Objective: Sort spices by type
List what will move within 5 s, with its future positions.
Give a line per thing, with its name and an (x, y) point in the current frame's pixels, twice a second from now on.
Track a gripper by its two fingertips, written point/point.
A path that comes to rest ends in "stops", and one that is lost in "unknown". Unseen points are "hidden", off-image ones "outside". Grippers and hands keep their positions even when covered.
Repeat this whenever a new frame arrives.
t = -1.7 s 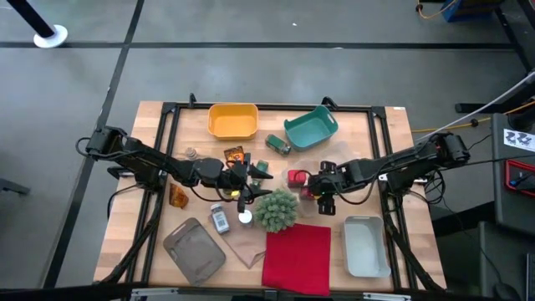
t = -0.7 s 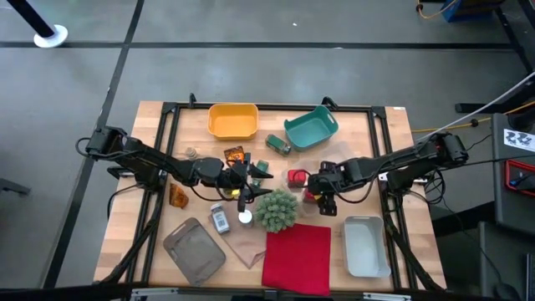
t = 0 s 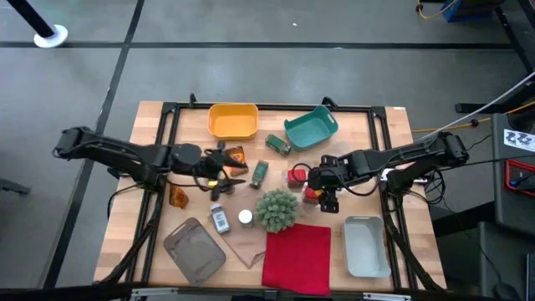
robot's left gripper: (246, 168)/(245, 180) (230, 170)/(230, 182) (230, 167)/(231, 179) (230, 164)/(232, 177) (226, 168)/(228, 181) (224, 169)/(226, 182) (225, 173)/(227, 186) stops

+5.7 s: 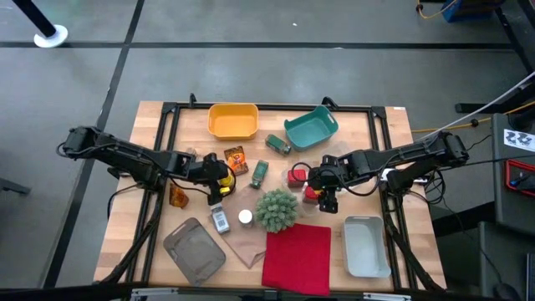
yellow-lidded spice jar: (228, 182) (237, 176) (238, 140) (234, 132) (230, 125) (226, 117) stops
robot's left gripper: (228, 177)/(230, 187) (237, 169)/(238, 179) (236, 132)/(240, 142) (222, 110)/(228, 119) (221, 112)/(228, 120) (219, 112)/(228, 120) (218, 106)/(228, 115) (208, 105)/(218, 114) (198, 144)/(204, 156) (200, 155)/(206, 167) (204, 161)/(209, 174)

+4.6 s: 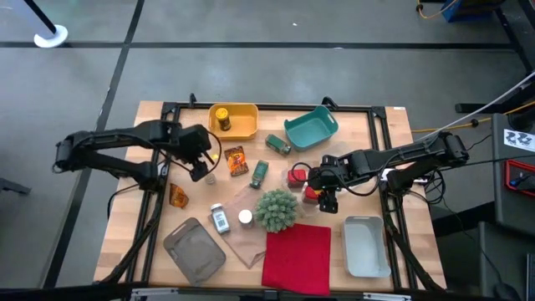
small glass shaker with brown spice: (210, 178) hidden hidden hidden hidden hidden hidden hidden (225, 186) hidden hidden
robot's left gripper: (201, 157)/(207, 169) (204, 162)/(209, 175) (206, 165)/(211, 178) (205, 170)/(210, 183) (209, 172)/(213, 183) (210, 174)/(213, 181) (223, 171)/(225, 178) (237, 164)/(239, 171) (214, 191)/(216, 199) (195, 219)/(198, 227) (197, 229)/(201, 237)

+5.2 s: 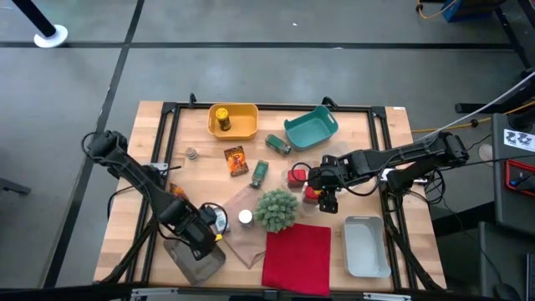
robot's left gripper: (197, 233)/(202, 241) (202, 236)/(206, 244) (204, 236)/(208, 246) (201, 236)/(207, 249) (201, 224)/(206, 237) (200, 173)/(208, 184) (194, 140)/(202, 150) (191, 140)/(199, 148) (184, 146)/(193, 154) (185, 150)/(194, 157) (190, 149)/(199, 155)

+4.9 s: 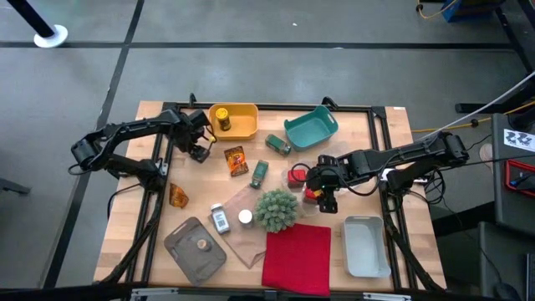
small glass shaker with pale spice: hidden hidden hidden hidden (206, 179) (199, 201) (191, 224) hidden hidden hidden hidden
robot's left gripper: (188, 151)/(197, 157) (191, 150)/(198, 155) (196, 150)/(202, 154) (207, 149)/(212, 153) (205, 160)/(210, 164) (195, 193)/(199, 198) (187, 225)/(192, 231) (186, 231)/(191, 238) (190, 228)/(195, 234) (191, 229)/(196, 236) (191, 228)/(198, 239)

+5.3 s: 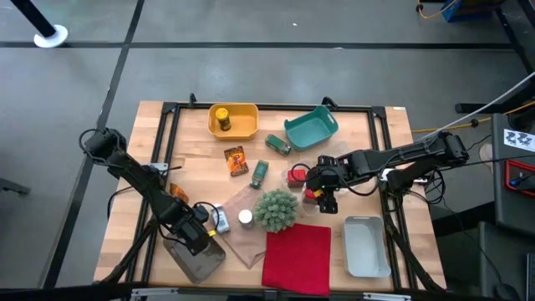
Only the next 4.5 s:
robot's left gripper: (189, 231)/(196, 241) (191, 231)/(198, 243) (201, 217)/(206, 229) (217, 212)/(223, 224) (233, 212)/(238, 224) (240, 209)/(247, 220) (246, 208)/(253, 219) stops

